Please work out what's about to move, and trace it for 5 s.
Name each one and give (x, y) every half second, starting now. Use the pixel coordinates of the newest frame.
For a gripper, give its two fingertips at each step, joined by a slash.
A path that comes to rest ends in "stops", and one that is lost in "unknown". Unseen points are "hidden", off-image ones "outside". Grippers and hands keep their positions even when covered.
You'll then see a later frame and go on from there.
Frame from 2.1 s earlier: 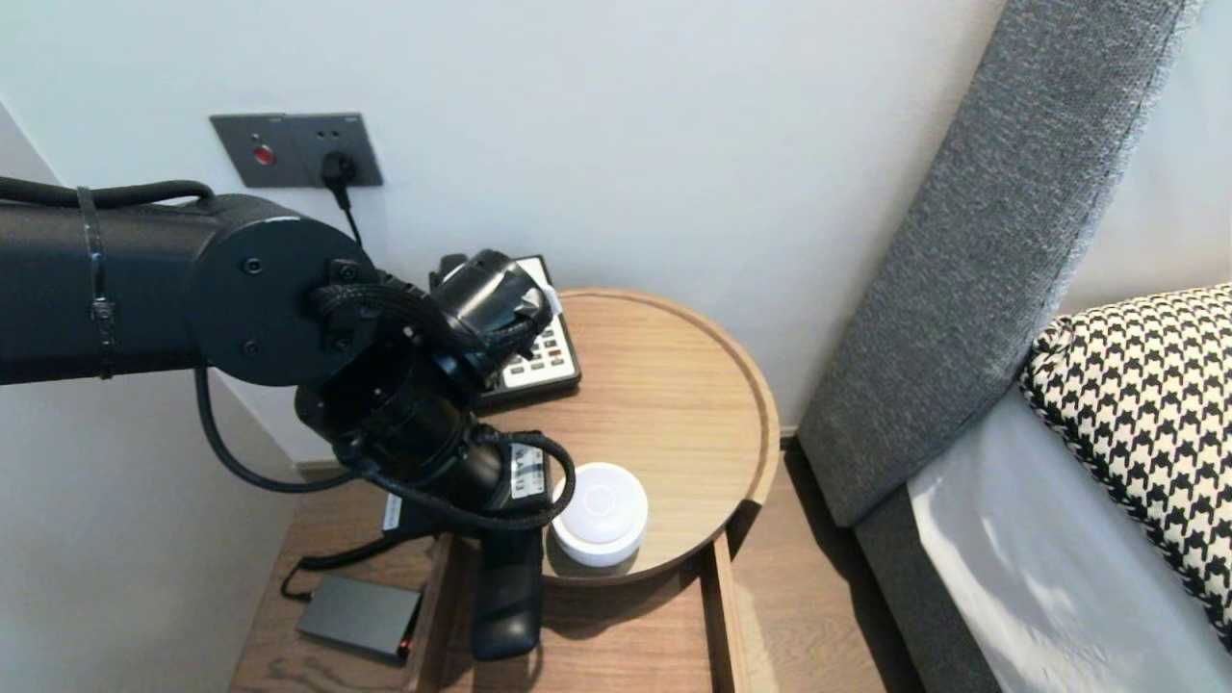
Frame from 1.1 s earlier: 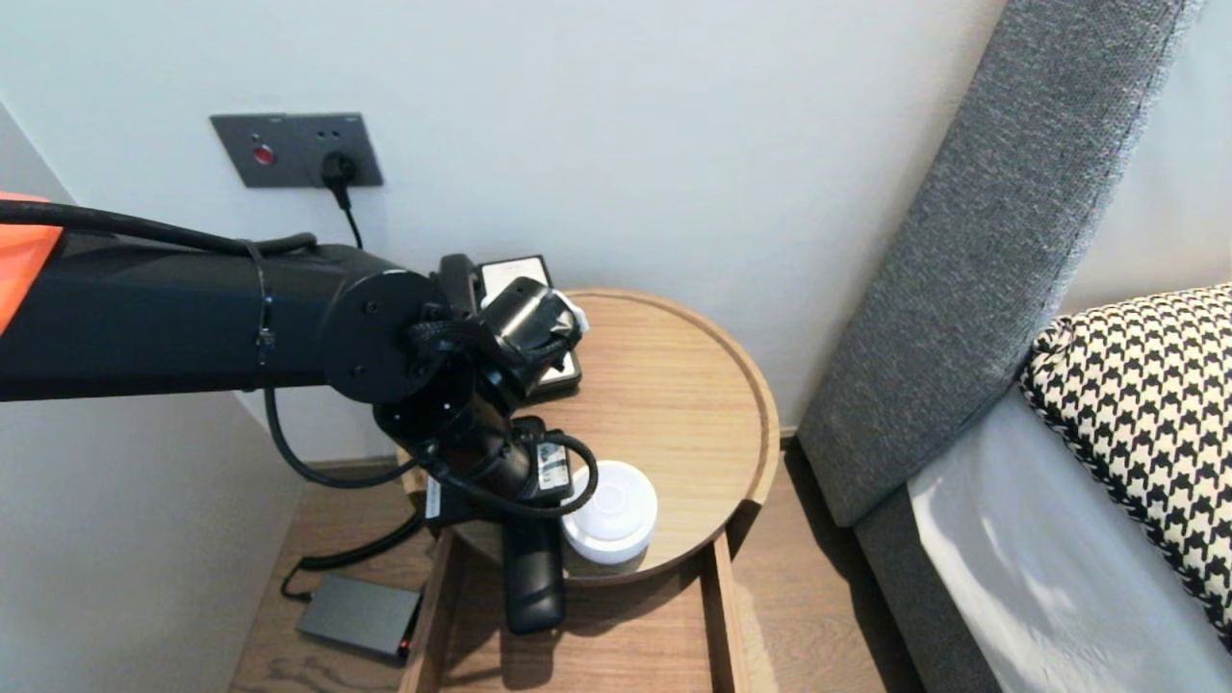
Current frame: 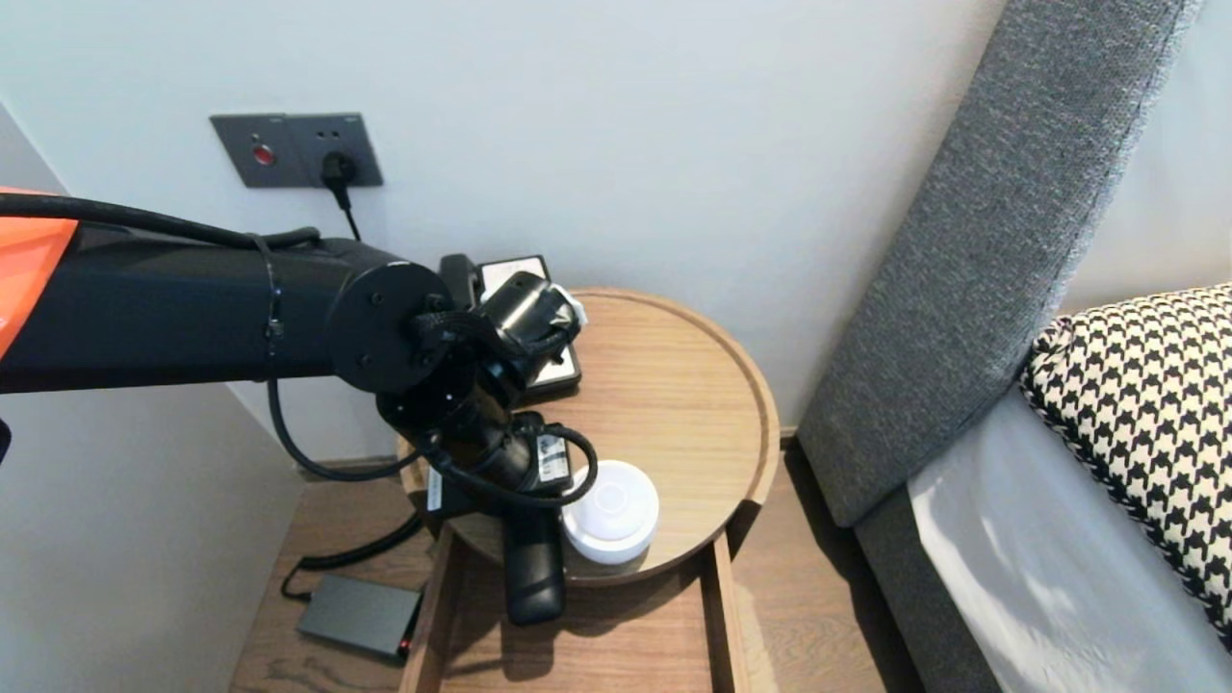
robot's left gripper: (507, 511)/(556, 500) (511, 501)/(560, 490) (510, 506)/(558, 495) (500, 503)/(568, 488) (464, 499)/(562, 474) (386, 568)/(455, 552) outside outside outside outside outside

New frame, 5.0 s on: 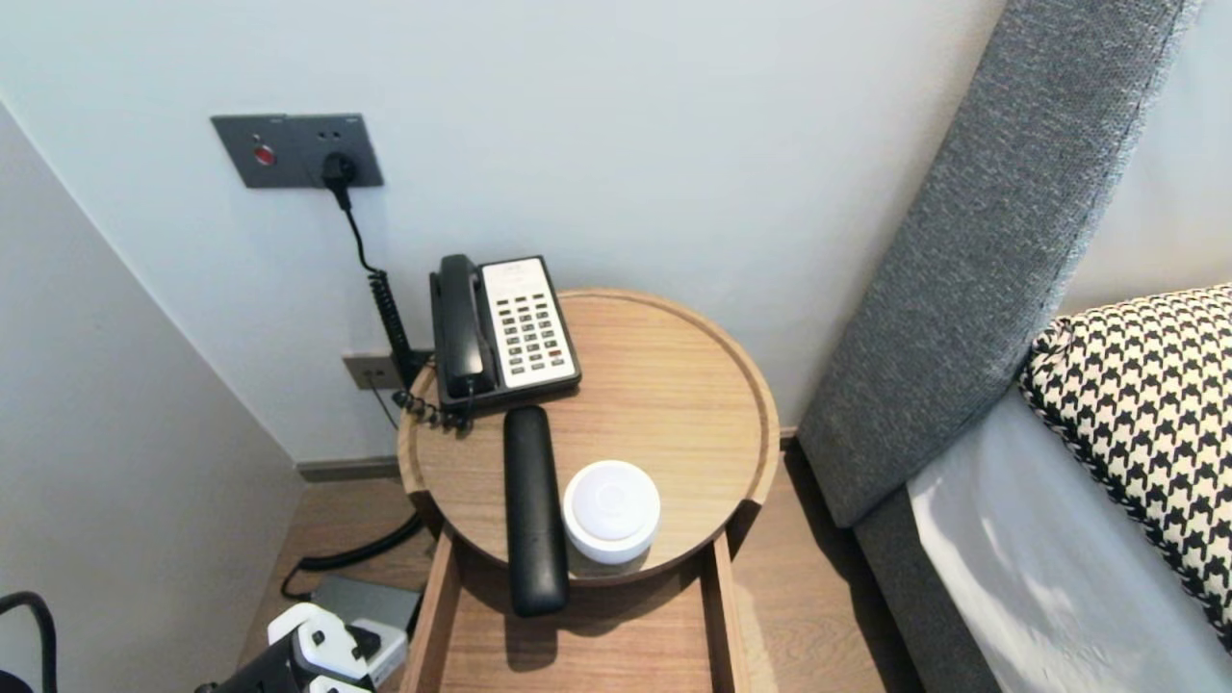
wooden drawer with curved front: (581, 678) (581, 665) (581, 622) (583, 588) (583, 560) (583, 544) stops
robot's left gripper: outside outside outside (442, 644)/(445, 643) (455, 603)/(457, 603) (462, 585)/(464, 585) (457, 595)/(459, 594) (408, 614)/(410, 613) (305, 597)/(307, 597) (196, 590)/(198, 589) (118, 596)/(121, 595)

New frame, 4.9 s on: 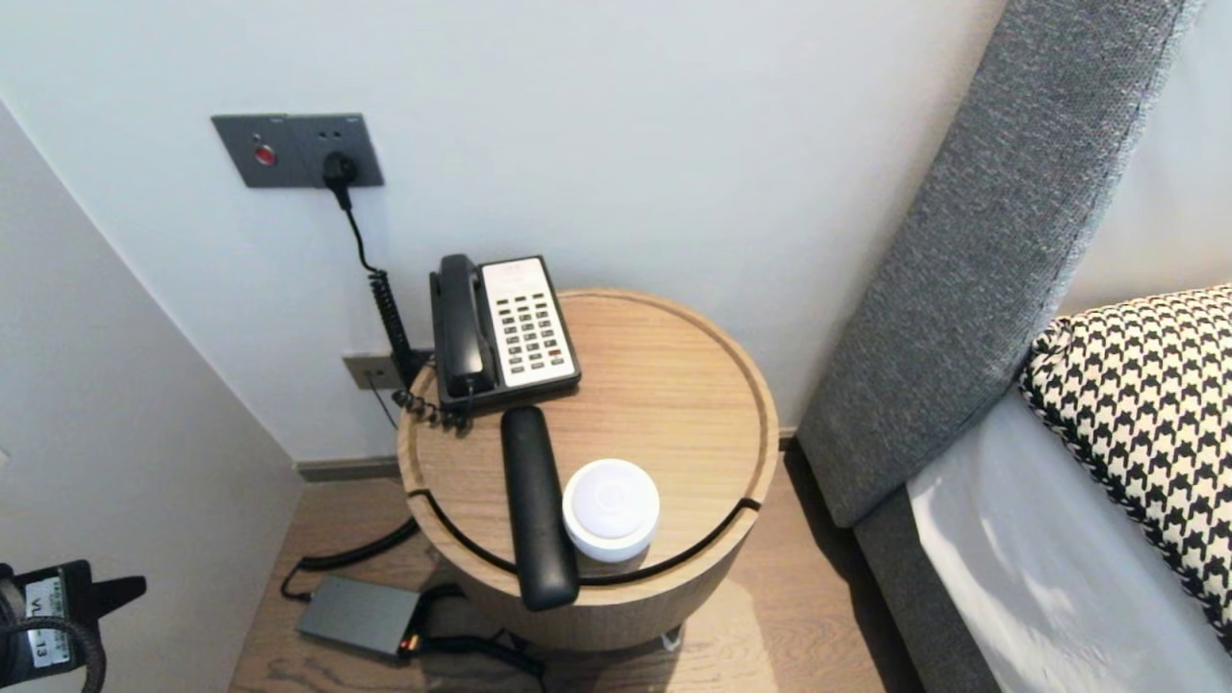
robot's left gripper: (136, 591)/(138, 590) outside outside outside outside outside outside outside outside stops

